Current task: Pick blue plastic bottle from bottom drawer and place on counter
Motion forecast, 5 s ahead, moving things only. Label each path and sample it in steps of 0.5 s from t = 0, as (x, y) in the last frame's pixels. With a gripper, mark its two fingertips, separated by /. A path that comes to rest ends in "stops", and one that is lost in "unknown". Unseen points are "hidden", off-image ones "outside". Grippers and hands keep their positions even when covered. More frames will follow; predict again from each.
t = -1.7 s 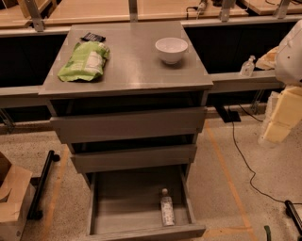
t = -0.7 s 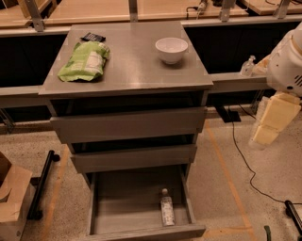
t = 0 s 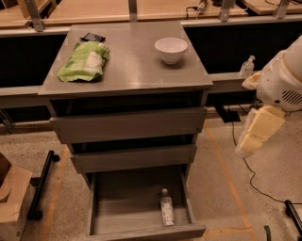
robot gripper: (242, 155)/(238, 149) (214, 165)/(213, 159) (200, 173)/(200, 166) (193, 179)/(194, 172) (186, 185)/(187, 178) (181, 187)/(182, 180) (177, 189)/(178, 183) (173, 193)/(175, 186) (169, 196)/(171, 189) (168, 199)/(170, 191) (165, 201)/(166, 193)

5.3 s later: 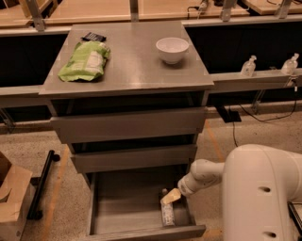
clear plastic bottle with white cap: (167, 208) (167, 208) (167, 208) (167, 208) (167, 208) (165, 208) (158, 209) (162, 207) (166, 202) (173, 207) (183, 209)
robot gripper: (162, 202)/(163, 193) (158, 204)/(159, 195) (158, 205)/(159, 195) (154, 207)/(154, 197) (149, 209)/(149, 200) (149, 209)/(149, 202) (152, 210)/(153, 206) (156, 208)/(157, 203) (161, 203)/(162, 198) (169, 208)/(170, 202) (180, 210)/(180, 204)

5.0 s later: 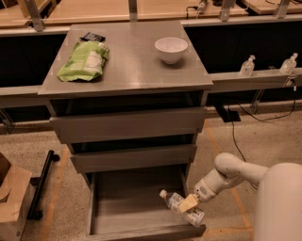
clear plastic bottle with white cap: (183, 209) (191, 193) (204, 172) (207, 162) (208, 160) (209, 141) (207, 116) (197, 99) (193, 95) (179, 83) (164, 69)
robot gripper: (180, 210)/(180, 204) (188, 196)/(189, 190) (200, 177)/(200, 169) (201, 168)/(202, 160) (203, 166)/(203, 158) (205, 149)/(204, 140) (202, 126)/(201, 117) (193, 111)/(194, 101) (189, 108)/(190, 97) (177, 95)/(178, 85) (163, 81)/(164, 71)

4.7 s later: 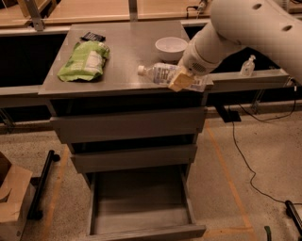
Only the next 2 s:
clear plastic bottle with white cap: (174, 77) (159, 65) (146, 58) (138, 55) (139, 57)
robot gripper: (172, 89)/(173, 79) (158, 77)/(159, 67) (145, 68)/(147, 60) (136, 67)/(140, 56) (133, 76)/(140, 53)

